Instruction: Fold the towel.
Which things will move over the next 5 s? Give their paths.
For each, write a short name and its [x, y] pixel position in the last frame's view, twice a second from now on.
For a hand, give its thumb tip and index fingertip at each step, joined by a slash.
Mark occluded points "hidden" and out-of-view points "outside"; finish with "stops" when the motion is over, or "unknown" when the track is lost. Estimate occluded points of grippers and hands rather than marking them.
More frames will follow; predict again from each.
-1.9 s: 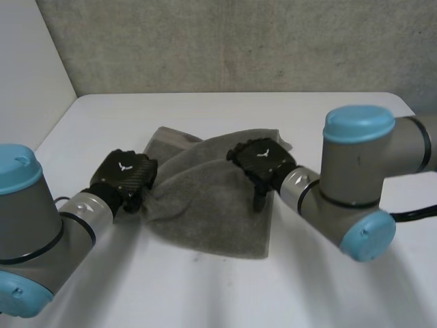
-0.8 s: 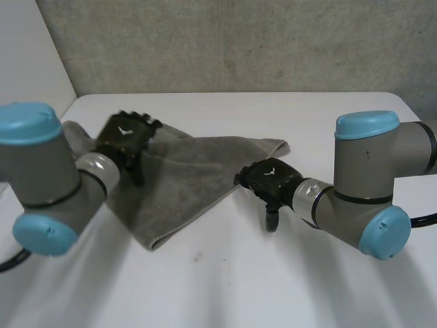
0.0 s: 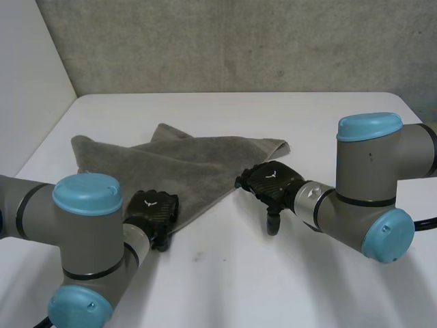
gray towel: [167, 174] [169, 169] [171, 169] [168, 167] [204, 140] [228, 166] [227, 129] [226, 99] [236, 166] stops
left robot hand: [163, 247]/[173, 223] [141, 213]/[147, 202] [122, 184]/[129, 172] [90, 172]/[97, 160] [94, 116]/[103, 104] [125, 122]/[134, 114] [137, 89]/[145, 82] [138, 90]/[149, 79] [156, 204]/[170, 186] [179, 208]/[193, 181] [162, 214]/[175, 181]
right robot hand: [272, 232]/[237, 185] [269, 211]/[239, 163] [215, 215]/[188, 167] [273, 167]/[264, 149] [340, 65]/[331, 53] [361, 67]/[349, 57] [364, 55]/[353, 46] [370, 67]/[358, 57] [370, 179]/[356, 165] [388, 167]/[377, 152] [393, 163]/[383, 147]

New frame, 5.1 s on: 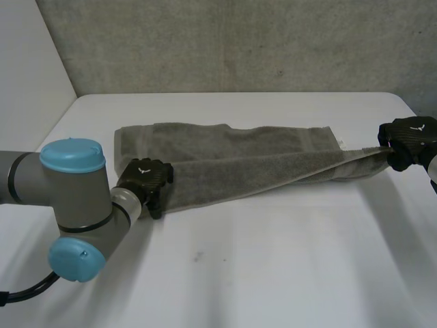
gray towel: [234, 165] [234, 165] [234, 162] [231, 167] [242, 171] [250, 167] [251, 189] [246, 209] [246, 199] stops
left robot hand: [156, 216]/[170, 181] [149, 222]/[160, 195] [124, 195]/[130, 184] [104, 170]/[116, 150] [134, 224]/[151, 182] [134, 202]/[143, 186] [80, 219]/[95, 201] [102, 200]/[117, 185] [128, 168]/[138, 155] [131, 174]/[150, 137] [121, 185]/[138, 129]
right robot hand: [393, 162]/[383, 147] [393, 162]/[383, 147] [400, 157]/[389, 143] [416, 147]/[403, 132] [406, 164]/[392, 150] [411, 164]/[398, 150] [431, 207]/[423, 190] [419, 204]/[402, 188] [388, 175]/[372, 157] [383, 177]/[363, 140] [393, 197]/[368, 145]

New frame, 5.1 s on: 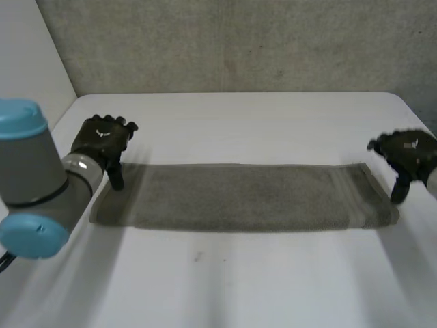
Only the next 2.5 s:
gray towel: [244, 197] [240, 197] [254, 203] [257, 206] [251, 204] [237, 205]
left robot hand: [119, 187]/[135, 128] [125, 208]/[141, 146] [124, 210]/[140, 148] [123, 213]/[139, 151] [125, 215]/[142, 152] [127, 210]/[144, 148]
right robot hand: [395, 201]/[369, 147] [390, 217]/[375, 198] [337, 182]/[316, 155] [250, 198]/[225, 166] [274, 233]/[254, 203] [251, 231]/[228, 201]

